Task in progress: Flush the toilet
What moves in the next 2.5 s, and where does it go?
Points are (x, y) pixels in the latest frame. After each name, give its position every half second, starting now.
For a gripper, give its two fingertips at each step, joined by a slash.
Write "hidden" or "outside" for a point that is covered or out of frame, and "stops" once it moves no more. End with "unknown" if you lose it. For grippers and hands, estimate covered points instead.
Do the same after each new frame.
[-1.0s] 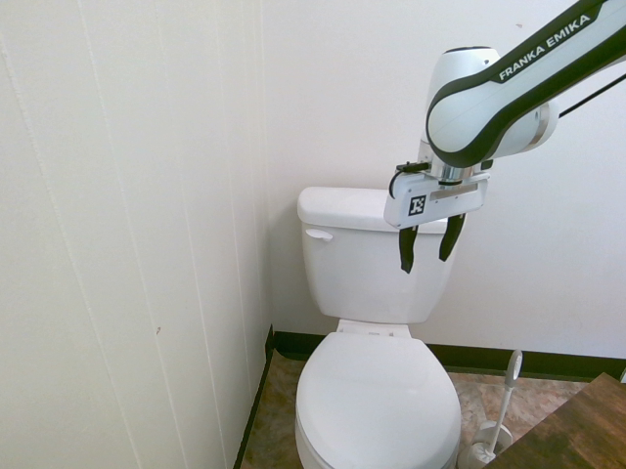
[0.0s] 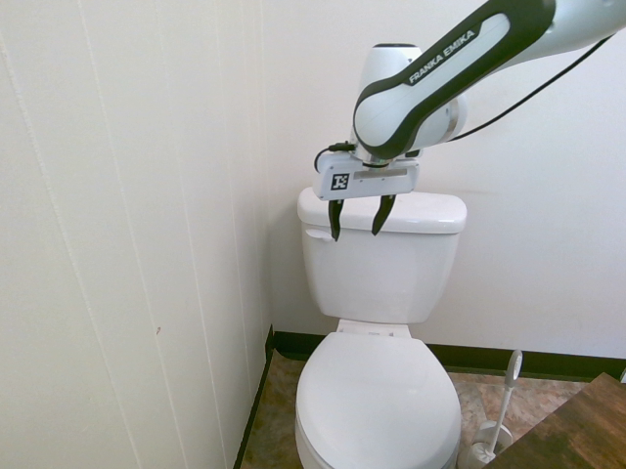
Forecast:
robot gripper: (335, 241)/(375, 234) (303, 230)/(337, 229) (298, 223)/(319, 224) (306, 224)/(313, 224) (310, 229)/(312, 229) (313, 239)/(315, 239)

